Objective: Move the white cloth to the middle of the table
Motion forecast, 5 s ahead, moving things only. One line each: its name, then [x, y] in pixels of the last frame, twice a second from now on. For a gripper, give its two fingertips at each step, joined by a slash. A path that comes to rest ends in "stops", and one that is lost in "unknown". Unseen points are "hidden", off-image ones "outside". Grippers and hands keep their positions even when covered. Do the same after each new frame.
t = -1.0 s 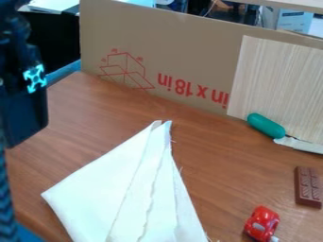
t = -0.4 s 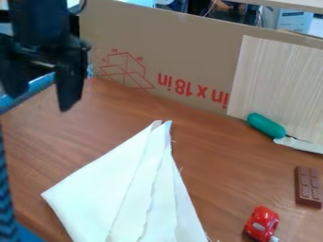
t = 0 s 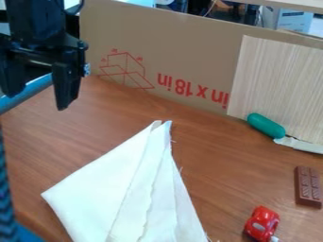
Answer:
white cloth: [131, 197] [131, 197] [131, 197] [131, 197] [131, 197] [135, 194] [136, 175] [134, 150] [135, 127] [138, 126] [137, 140]
black robot gripper: [12, 96]/[62, 110] [20, 108]/[67, 122] [61, 167]/[92, 186] [66, 180]/[92, 193] [77, 190]/[103, 203] [93, 194]/[122, 208] [99, 172]/[129, 181] [98, 150]/[127, 154] [102, 125]/[131, 125] [103, 129]/[131, 131] [98, 150]/[126, 156]

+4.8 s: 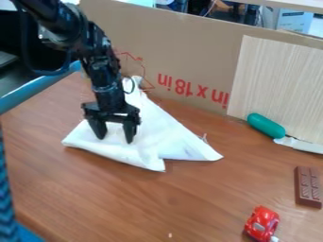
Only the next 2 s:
white cloth: [138, 129] [136, 152] [135, 150] [135, 148] [135, 147]
black robot gripper: [101, 139]/[129, 143] [94, 160]/[124, 168] [95, 158]/[124, 165] [95, 156]/[124, 162] [96, 154]/[125, 159]

